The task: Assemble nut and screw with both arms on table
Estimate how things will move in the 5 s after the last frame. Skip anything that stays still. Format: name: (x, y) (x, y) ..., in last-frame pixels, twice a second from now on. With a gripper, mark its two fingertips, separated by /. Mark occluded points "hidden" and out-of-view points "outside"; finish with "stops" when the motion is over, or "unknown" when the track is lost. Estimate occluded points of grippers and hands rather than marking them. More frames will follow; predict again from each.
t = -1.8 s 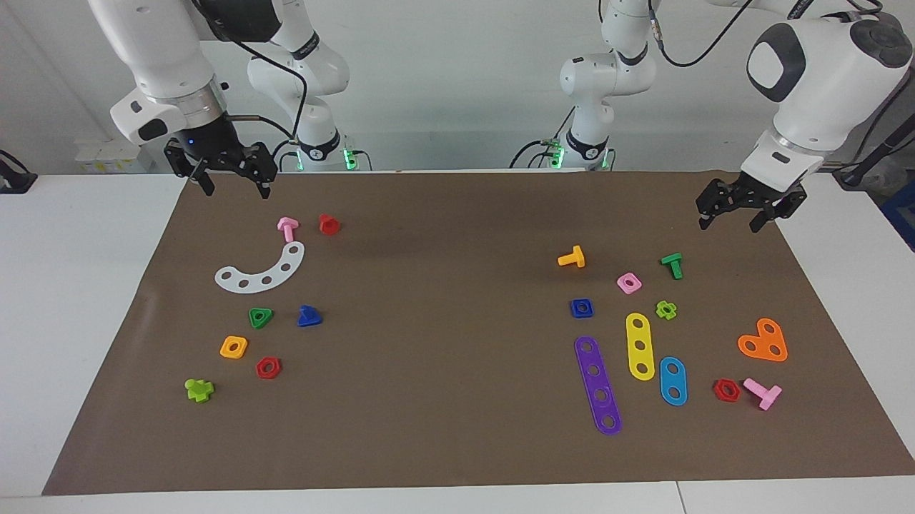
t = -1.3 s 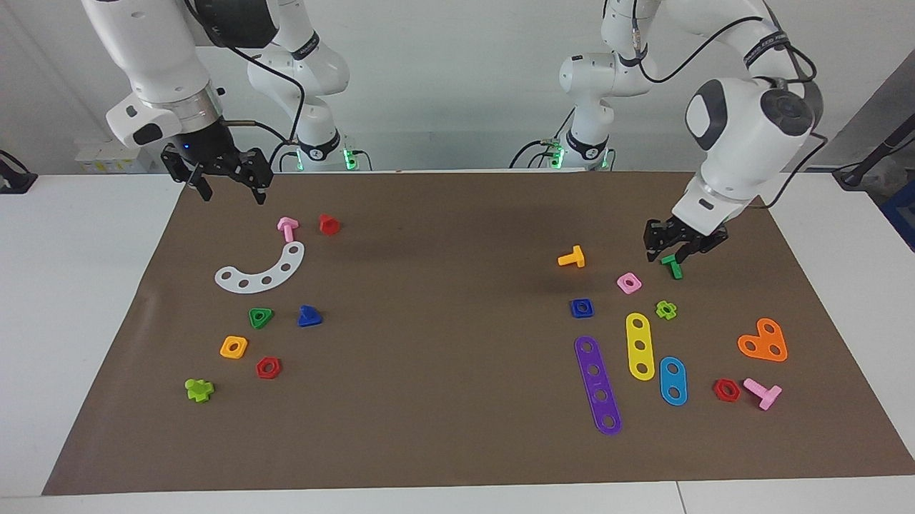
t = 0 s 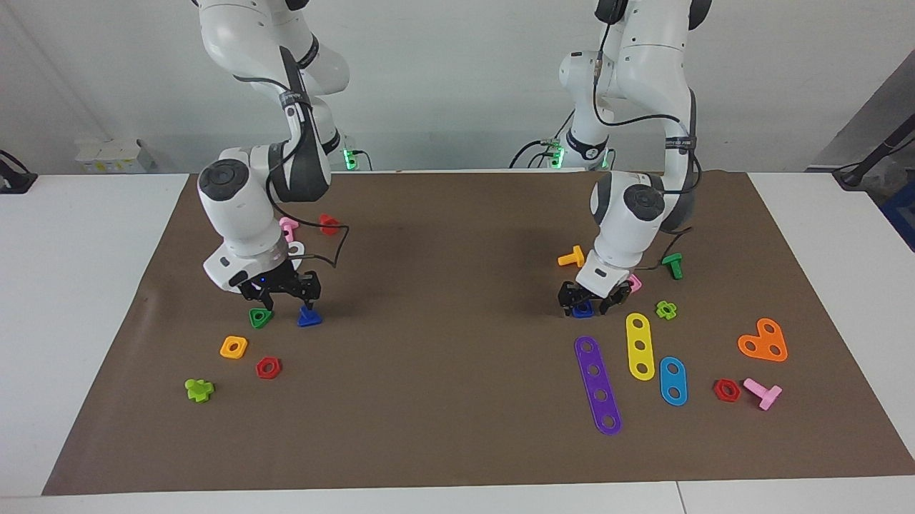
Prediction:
blue triangular-head screw: (309, 317) (309, 317) (310, 317) (336, 317) (389, 318) (441, 318) (460, 318) stops
blue square nut: (580, 308) (585, 307) (589, 303) (588, 298) (579, 293) (570, 289) (555, 289) (517, 293) (469, 299) (460, 303) (460, 303)
robot's left gripper: (567, 315)/(600, 313) (574, 310)/(593, 309) (577, 310)/(596, 309) (587, 299)/(607, 297) (588, 294)/(609, 292) (563, 290)/(583, 288) (546, 294)/(566, 291) (513, 296)/(532, 292) (449, 306)/(469, 302) stops
robot's right gripper: (271, 307)/(308, 307) (288, 316)/(320, 315) (296, 315)/(316, 315) (320, 317)/(328, 317) (387, 310)/(395, 311) (447, 317)/(454, 319) (446, 315)/(464, 321) (342, 304)/(385, 316) (233, 258)/(280, 267) (199, 218)/(251, 222) (207, 211)/(259, 212)

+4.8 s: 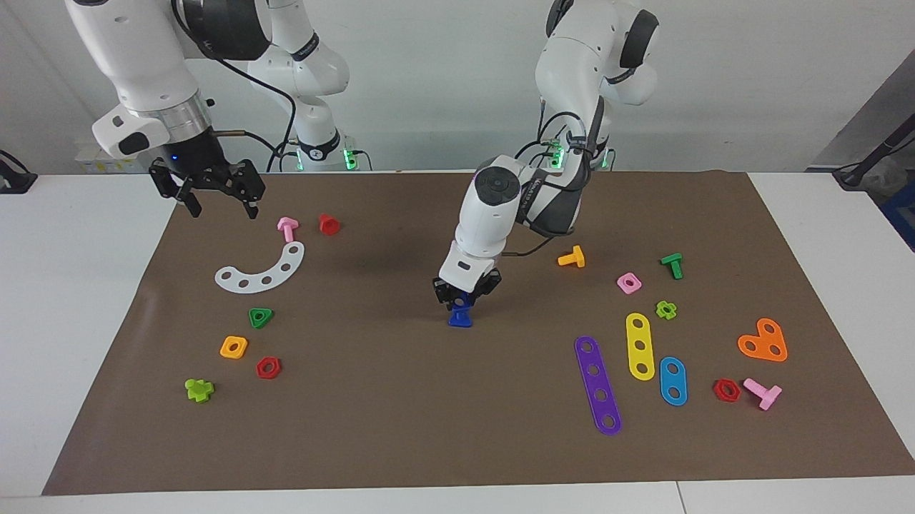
robot's left gripper: (448, 309)/(467, 305) (448, 308)/(467, 304) (447, 309)/(466, 305) (447, 311)/(466, 306) (452, 317)/(470, 312) (455, 314)/(473, 309) (455, 316)/(480, 309) (513, 324)/(550, 312) (638, 276)/(678, 274) (685, 227)/(729, 225) (693, 209)/(741, 208)

